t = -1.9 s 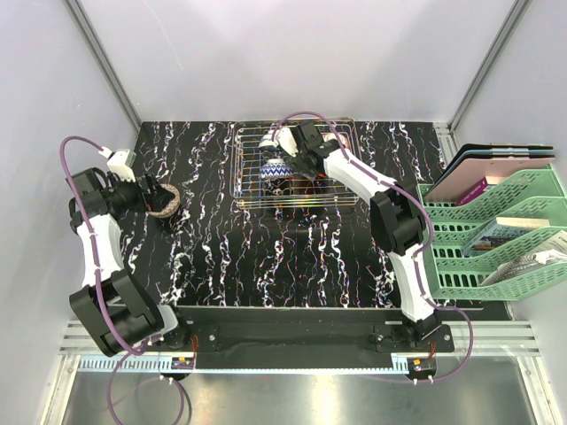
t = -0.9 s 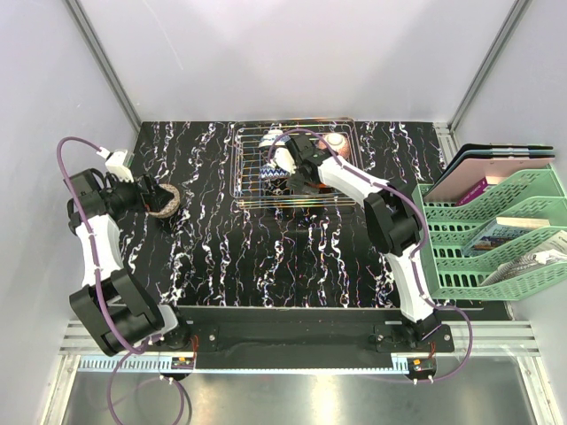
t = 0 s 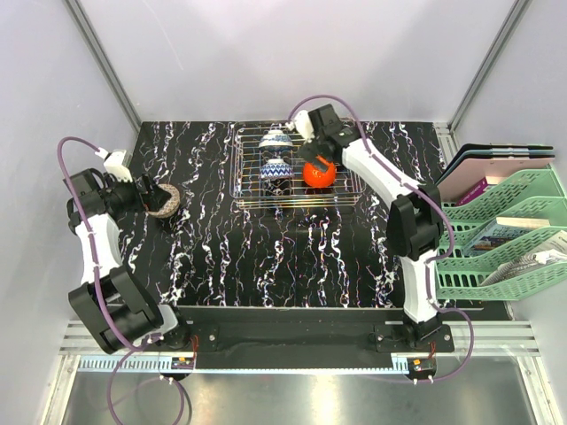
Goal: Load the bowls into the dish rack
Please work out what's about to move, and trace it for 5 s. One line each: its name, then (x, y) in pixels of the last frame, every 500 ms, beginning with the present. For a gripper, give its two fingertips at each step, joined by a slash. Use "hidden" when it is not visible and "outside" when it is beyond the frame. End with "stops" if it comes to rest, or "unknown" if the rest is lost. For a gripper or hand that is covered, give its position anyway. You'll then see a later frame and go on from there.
orange bowl: (319, 174) (316, 172) (310, 171) stops
brown lattice-patterned bowl: (163, 201) (163, 201) (163, 201) (163, 200) (163, 195) (163, 194) (163, 194) (163, 193) (165, 191) (173, 193) (196, 182)
robot's left gripper: (145, 193)/(169, 194) (141, 194)/(166, 194) (137, 200)/(163, 199) (133, 211)/(160, 208) (130, 220)/(156, 214) (135, 209)/(159, 205) (132, 200)/(157, 195) (140, 199)/(154, 197) (149, 194)/(151, 194) (156, 189)/(156, 189) (184, 176)/(184, 176)
robot's right gripper: (325, 163)/(342, 139) (333, 170)/(349, 148) (327, 164)/(344, 143) (322, 163)/(339, 142) (327, 164)/(346, 142) (333, 160)/(354, 138) (332, 167)/(353, 145) (324, 167)/(346, 145) (320, 168)/(342, 147) (313, 170)/(335, 150) (282, 172)/(298, 158)

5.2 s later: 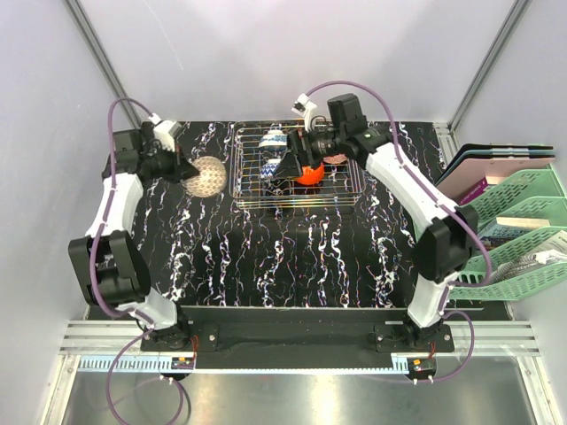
brown lattice-patterned bowl: (205, 176) (243, 187) (250, 189) (251, 191) (253, 193) (254, 195) (254, 198) (264, 194) (303, 178) (335, 168) (341, 173)
robot's left gripper: (199, 171)/(199, 171) (239, 175)/(239, 175) (247, 177)/(247, 177) (248, 179)/(248, 179) (248, 179)/(248, 179) (247, 179)/(247, 179) (238, 169)/(251, 180) (196, 159)/(220, 168) (184, 174)/(208, 180) (180, 182)/(204, 187) (178, 183)/(202, 188)
robot's right gripper: (274, 176)/(287, 167) (266, 181)/(272, 183) (266, 184)/(269, 188) (262, 188)/(262, 194) (261, 188)/(261, 195) (262, 188)/(261, 195) (262, 192)/(262, 199) (266, 188)/(273, 192) (295, 173)/(312, 165) (321, 169)/(340, 157) (333, 178)/(350, 164)

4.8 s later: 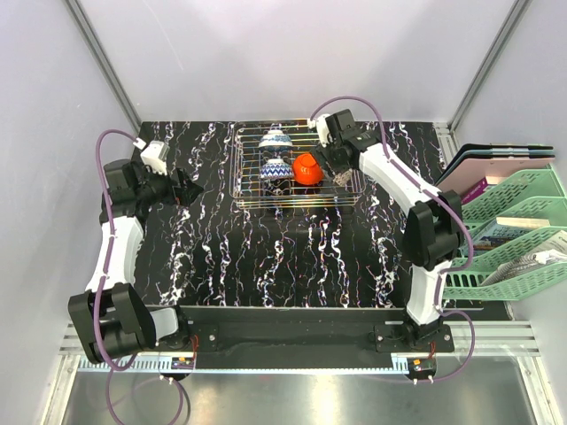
brown lattice-patterned bowl: (341, 172) (342, 175) (342, 175) (340, 178) (338, 180) (337, 181) stops
robot's left gripper: (178, 183)/(202, 188) (177, 183)/(201, 188) (176, 183)/(200, 187) (174, 183)/(197, 188) (173, 182)/(197, 187) (172, 181)/(196, 187) (171, 181)/(195, 187) (168, 178)/(192, 183) stops
robot's right gripper: (330, 174)/(348, 161) (335, 179)/(352, 164) (335, 179)/(350, 163) (333, 186)/(346, 167) (331, 187)/(344, 167) (327, 192)/(342, 169) (326, 194)/(340, 171) (324, 194)/(340, 171) (317, 193)/(333, 170) (324, 193)/(340, 171) (323, 195)/(337, 171)

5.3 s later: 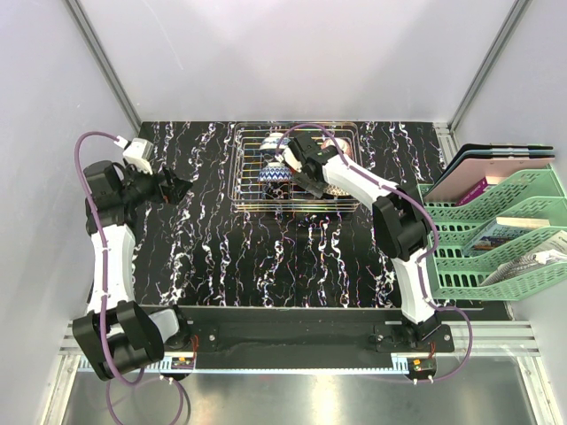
orange bowl: (305, 167) (306, 169) (306, 172) (307, 173) (307, 173) (307, 173) (307, 173) (307, 173) (307, 173) (307, 180) (307, 185)
brown lattice-patterned bowl: (334, 184) (334, 187) (332, 192) (331, 193) (331, 193) (331, 193) (331, 193) (331, 193) (331, 193) (331, 201) (332, 207)
wire dish rack: (295, 166) (295, 167) (294, 169) (294, 169) (294, 169) (294, 169) (294, 169) (294, 169) (294, 169) (295, 177) (296, 182)
blue zigzag bowl: (275, 173) (275, 173) (274, 175) (274, 175) (274, 175) (274, 175) (274, 175) (274, 175) (274, 175) (273, 183) (273, 188)
white and blue floral bowl: (276, 143) (276, 143) (276, 144) (276, 144) (276, 144) (276, 144) (276, 144) (276, 144) (276, 144) (275, 152) (276, 156)
pink patterned bowl: (336, 152) (336, 154) (335, 157) hidden hidden hidden (335, 158) (335, 158) (335, 158) (334, 164) (335, 169)
robot's left gripper: (166, 176)/(191, 182) (165, 174)/(190, 181) (164, 174)/(190, 181) (164, 174)/(189, 180) (175, 177)/(199, 183) (205, 166)/(227, 171) (219, 174)/(241, 179) (225, 176)/(236, 180) (230, 179)/(232, 179) (229, 189)/(231, 190) (229, 196)/(231, 197)
robot's right gripper: (323, 190)/(334, 172) (321, 199)/(336, 175) (313, 200)/(328, 178) (316, 200)/(333, 179) (331, 160)/(355, 141) (341, 173)/(366, 160) (347, 175)/(368, 166) (346, 186)/(360, 180) (353, 186)/(358, 184) (353, 192)/(358, 190) (355, 202)/(360, 201)

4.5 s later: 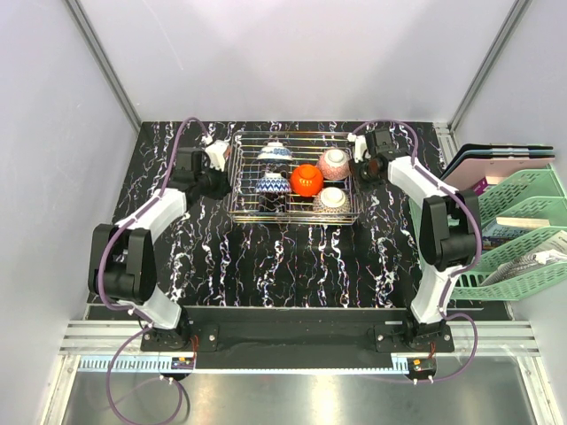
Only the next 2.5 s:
robot's left gripper: (229, 189)/(231, 190) (229, 196)/(231, 197) (229, 198)/(231, 199) (226, 206)/(246, 216) (192, 173)/(217, 181) (151, 169)/(184, 179)
robot's right gripper: (353, 193)/(358, 191) (355, 202)/(360, 201) (356, 202)/(361, 201) (342, 200)/(365, 189) (346, 190)/(371, 178) (371, 176)/(402, 157)

